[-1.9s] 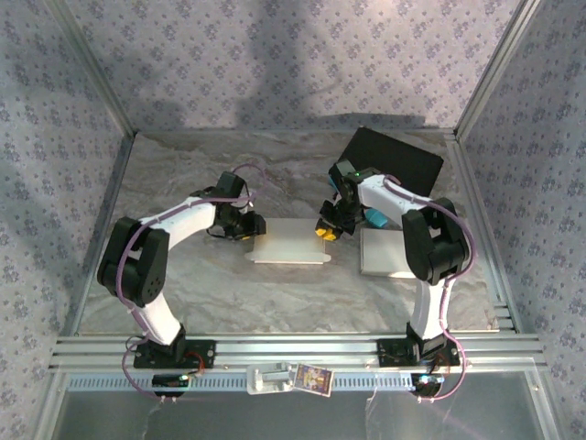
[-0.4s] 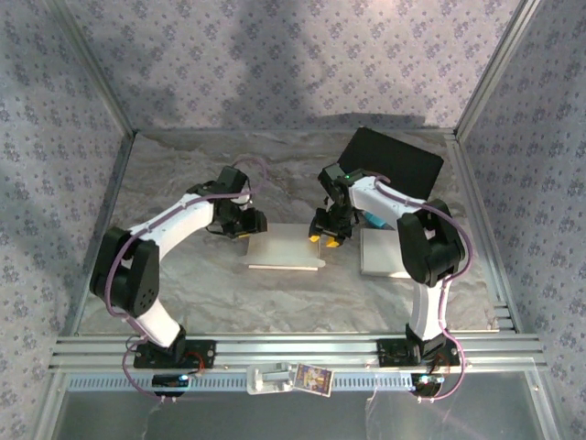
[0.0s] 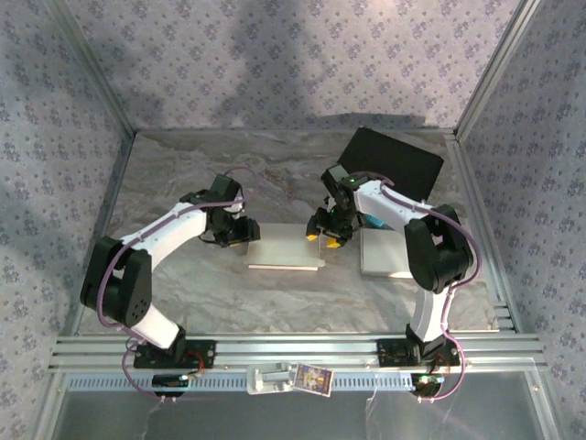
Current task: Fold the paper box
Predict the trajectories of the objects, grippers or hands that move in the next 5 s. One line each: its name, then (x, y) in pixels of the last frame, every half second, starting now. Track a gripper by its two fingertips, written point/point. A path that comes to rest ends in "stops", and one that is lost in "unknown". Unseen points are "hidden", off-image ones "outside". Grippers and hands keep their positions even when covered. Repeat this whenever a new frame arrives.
white paper box: (284, 247) (284, 248) (285, 249) (286, 248) (282, 244) (278, 241) (275, 236) (278, 232) (289, 237) (292, 239) (294, 246)
robot's left gripper: (241, 242)/(256, 238) (246, 253)/(258, 249) (250, 253)/(257, 251) (252, 252)/(255, 251) (248, 253)/(249, 252) (246, 252)/(247, 251) (239, 250)/(244, 247) (260, 226)/(270, 234) (265, 240)/(272, 258) (271, 241)/(276, 255) (273, 250)/(275, 258)
robot's right gripper: (311, 239)/(327, 244) (313, 247)/(327, 252) (313, 250)/(322, 253) (319, 244)/(331, 251) (314, 231)/(327, 241) (300, 234)/(312, 242) (288, 231)/(294, 237) (295, 220)/(299, 227) (306, 225)/(310, 233) (307, 231)/(312, 239) (309, 233)/(319, 250)

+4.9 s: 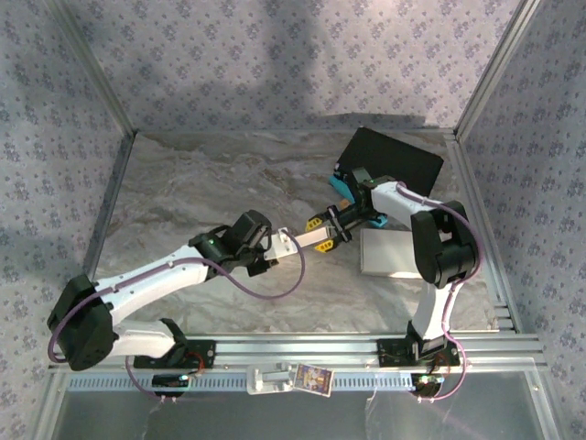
white paper box: (295, 244) (293, 255) stops
robot's left gripper: (273, 247)/(275, 256) (268, 261)/(271, 269) (270, 256)/(273, 265) (271, 252)/(274, 261) (270, 251)/(273, 260) (270, 251)/(273, 260) (271, 250)/(274, 259) (271, 250)/(275, 258) (272, 249)/(275, 258) (269, 241)/(275, 252) (258, 224)/(270, 236)
robot's right gripper: (307, 233)/(315, 248) (336, 221)/(348, 234) (337, 228)/(348, 226) (328, 227)/(338, 222) (330, 231)/(340, 225) (329, 231)/(334, 228) (330, 230)/(330, 229) (328, 229)/(329, 229) stops

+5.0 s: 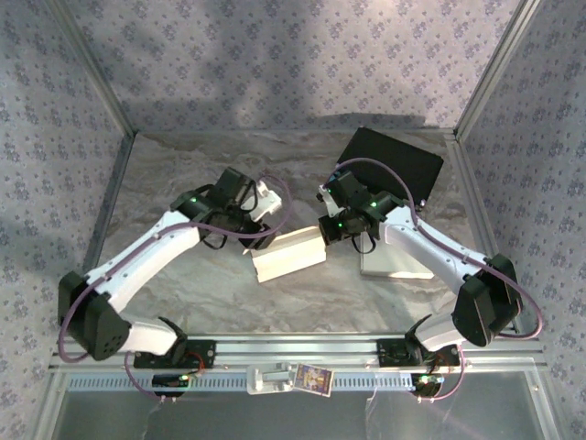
robot's left gripper: (259, 225)/(270, 237) (235, 240)/(246, 244) (240, 245)/(249, 248) (243, 249)/(249, 251) (244, 252)/(248, 253) (246, 251)/(246, 251) (247, 247)/(247, 247) (250, 245)/(250, 245) (250, 248)/(250, 248) (250, 249)/(250, 249) (254, 255)/(254, 255)

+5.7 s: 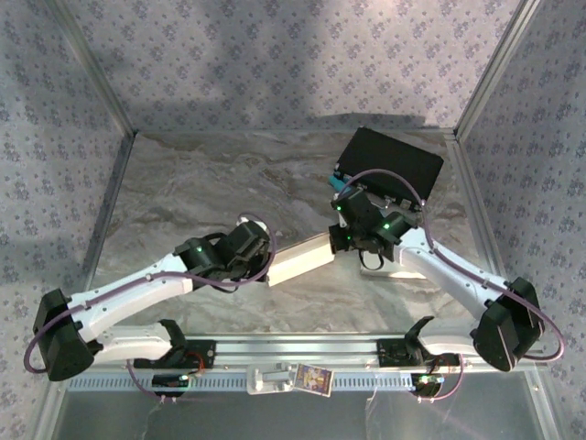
white paper box: (297, 259) (302, 260) (305, 261) (305, 261) (304, 261) (304, 261) (304, 261) (304, 261) (306, 259) (307, 260) (310, 265)
robot's left gripper: (264, 264)/(264, 264) (267, 262)/(267, 262) (267, 263)/(268, 263) (264, 265)/(269, 266) (255, 255)/(266, 250) (264, 265)/(272, 259) (263, 269)/(269, 264) (268, 267)/(269, 266) (270, 264)/(272, 263) stops
robot's right gripper: (335, 237)/(335, 237) (338, 235)/(353, 240) (339, 231)/(348, 250) (339, 240)/(344, 252) (339, 243)/(343, 252) (339, 243)/(343, 251) (339, 244)/(342, 251) (339, 247)/(342, 251) (339, 244)/(345, 251) (338, 243)/(348, 254) (350, 241)/(359, 258)

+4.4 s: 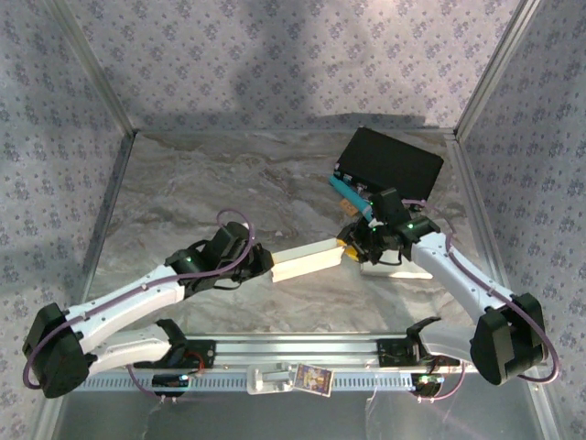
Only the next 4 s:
white paper box: (306, 259) (311, 263) (304, 271) stops
robot's left gripper: (270, 264)/(272, 263) (271, 263)/(274, 262) (262, 285)/(264, 285) (223, 240)/(250, 230) (160, 243)/(195, 234) (164, 229)/(196, 224) (163, 213)/(194, 208) stops
robot's right gripper: (339, 243)/(346, 252) (345, 241)/(354, 258) (354, 254)/(364, 269) (387, 212)/(416, 234) (410, 246)/(445, 254) (402, 235)/(435, 242) (400, 210)/(433, 215) (398, 212)/(430, 216) (398, 205)/(430, 210)

